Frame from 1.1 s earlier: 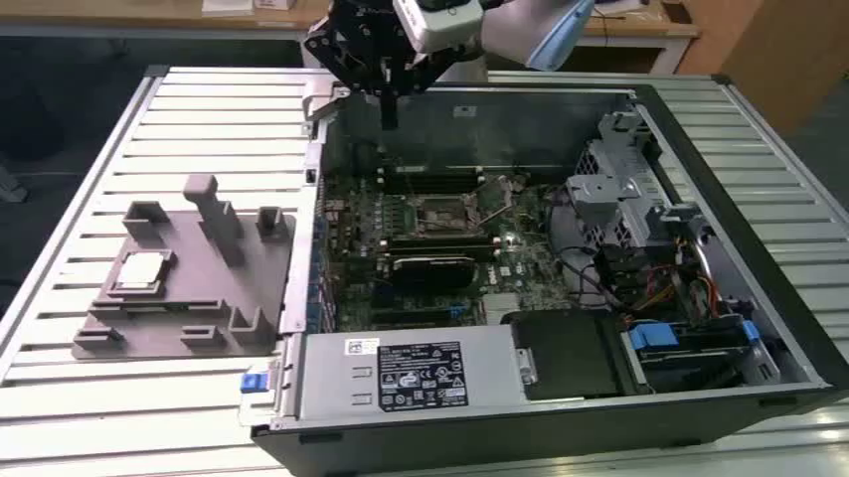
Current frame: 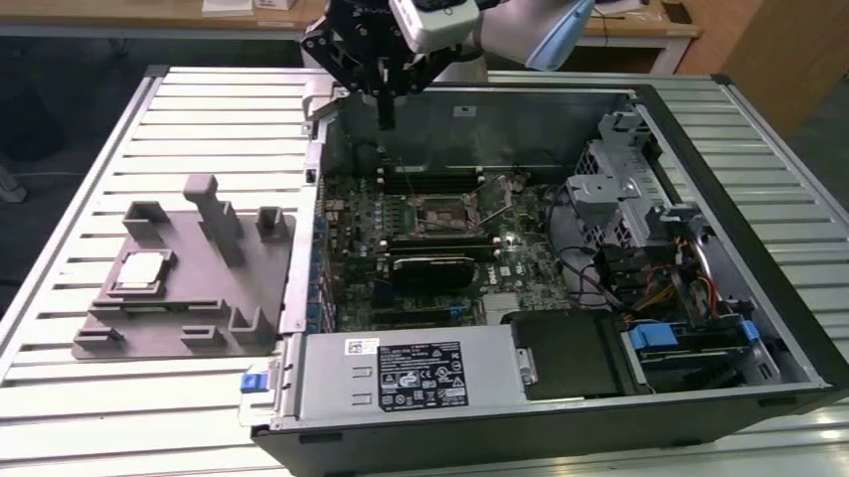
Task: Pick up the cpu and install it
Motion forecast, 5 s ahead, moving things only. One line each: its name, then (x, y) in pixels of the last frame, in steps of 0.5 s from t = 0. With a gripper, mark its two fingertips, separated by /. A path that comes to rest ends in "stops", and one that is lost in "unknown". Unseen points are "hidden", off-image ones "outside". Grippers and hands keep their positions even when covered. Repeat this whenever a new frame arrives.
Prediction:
gripper: (390, 137)/(390, 137) (386, 137)/(385, 137) (378, 137)/(377, 137) (369, 137)/(368, 137) (360, 137)/(360, 137) (352, 137)/(351, 137) (343, 137)/(343, 137) (335, 137)/(334, 137) (325, 137)/(325, 137) (316, 137)/(315, 137) (306, 137)/(305, 137)

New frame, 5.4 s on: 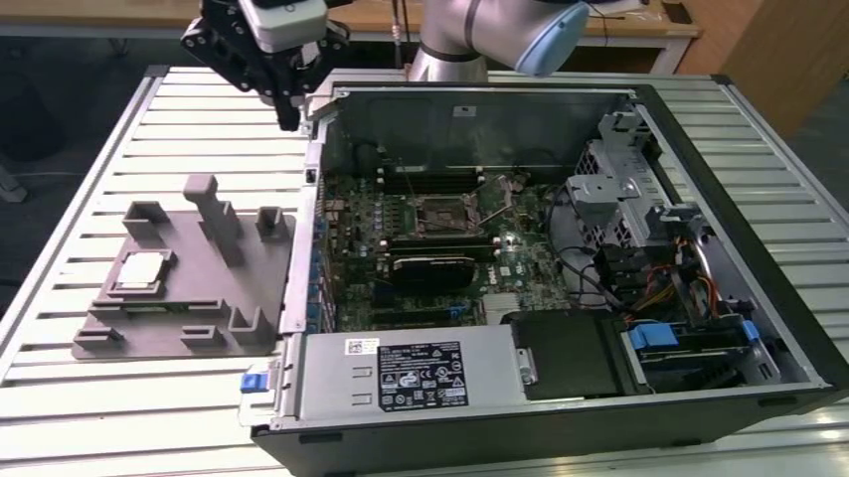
gripper: (298, 137)/(297, 137) (287, 137)/(286, 137) (276, 137)/(275, 137) (265, 137)/(264, 137) (254, 137)/(254, 137) (244, 137)/(243, 137) (233, 138)/(232, 138) (221, 138)/(220, 138) (207, 138)/(207, 138) (193, 138)/(192, 138) (179, 138)/(178, 138)

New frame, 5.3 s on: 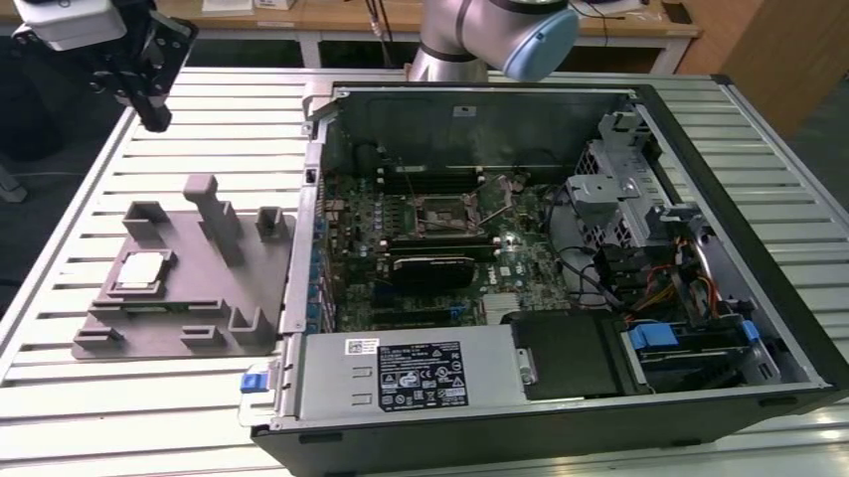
gripper: (171, 138)/(170, 138) (156, 138)/(156, 138) (143, 139)/(142, 139) (131, 144)/(131, 144) (127, 151)/(127, 151) (128, 158)/(127, 158) (128, 165)/(128, 165) (130, 172)/(129, 172) (129, 179)/(129, 179) (129, 186)/(129, 186) (129, 194)/(129, 194)

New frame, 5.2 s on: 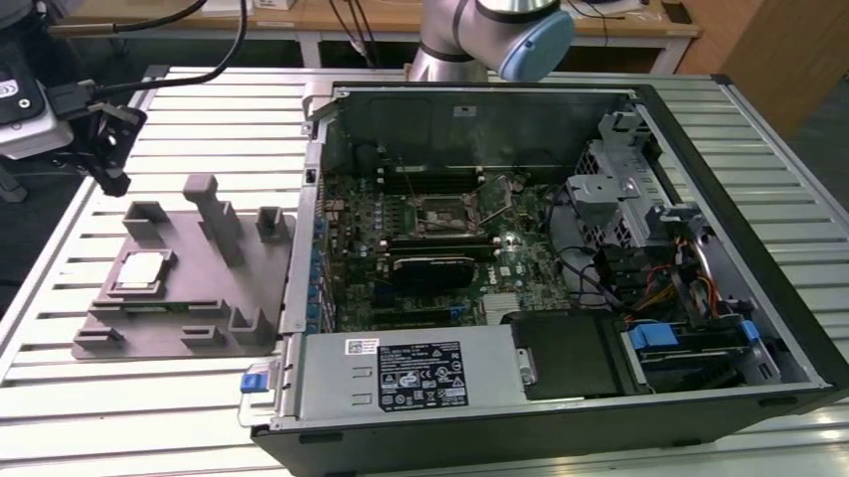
gripper: (130, 197)/(129, 197) (130, 204)/(129, 204) (130, 206)/(130, 206) (130, 207)/(129, 207) (129, 208)/(128, 208) (127, 209)/(126, 209) (125, 210)/(124, 210) stops

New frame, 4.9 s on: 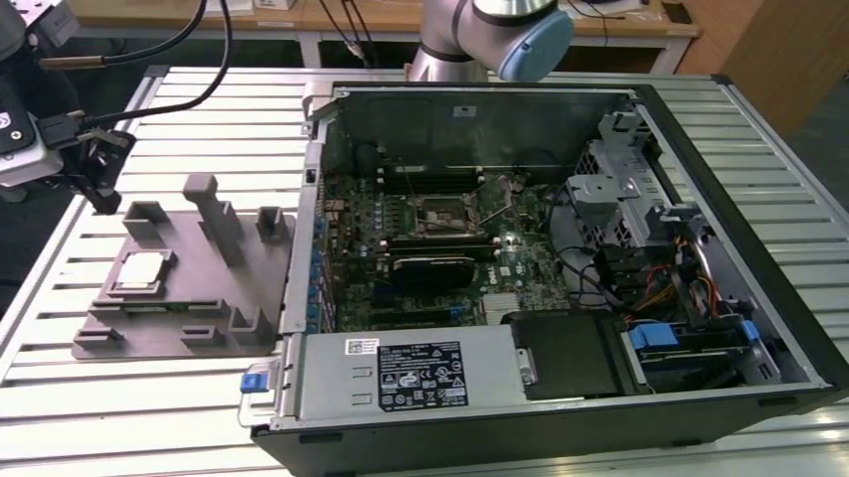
gripper: (121, 215)/(120, 215) (120, 216)/(119, 216) (119, 218)/(119, 218) (119, 220)/(118, 220) (118, 222)/(118, 222) (117, 224)/(117, 224) (117, 225)/(116, 225) (116, 228)/(116, 228) (117, 232)/(117, 232) (121, 237)/(120, 237) (124, 244)/(123, 244)

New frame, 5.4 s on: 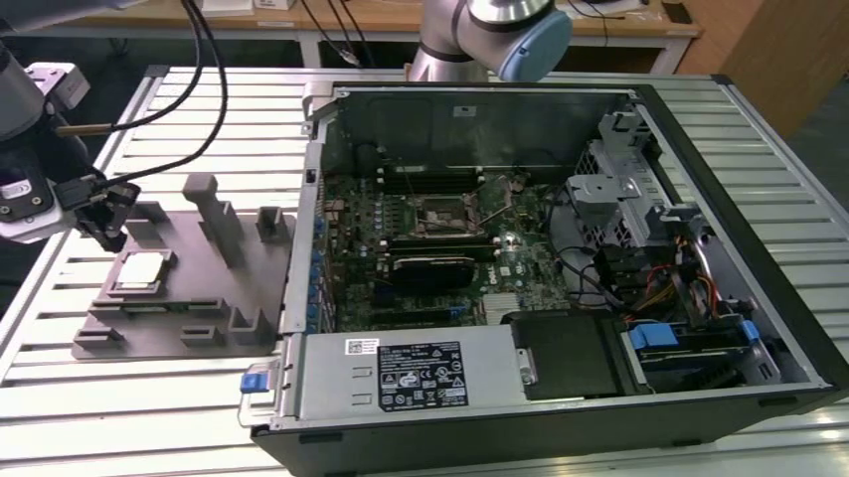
gripper: (125, 250)/(125, 250) (128, 257)/(128, 257) (134, 261)/(133, 261) (140, 265)/(140, 265) (146, 269)/(145, 269) (149, 273)/(149, 273) (149, 273)/(149, 273) (152, 273)/(146, 273) (160, 273)/(139, 272) (168, 272)/(128, 271) (172, 272)/(123, 270)

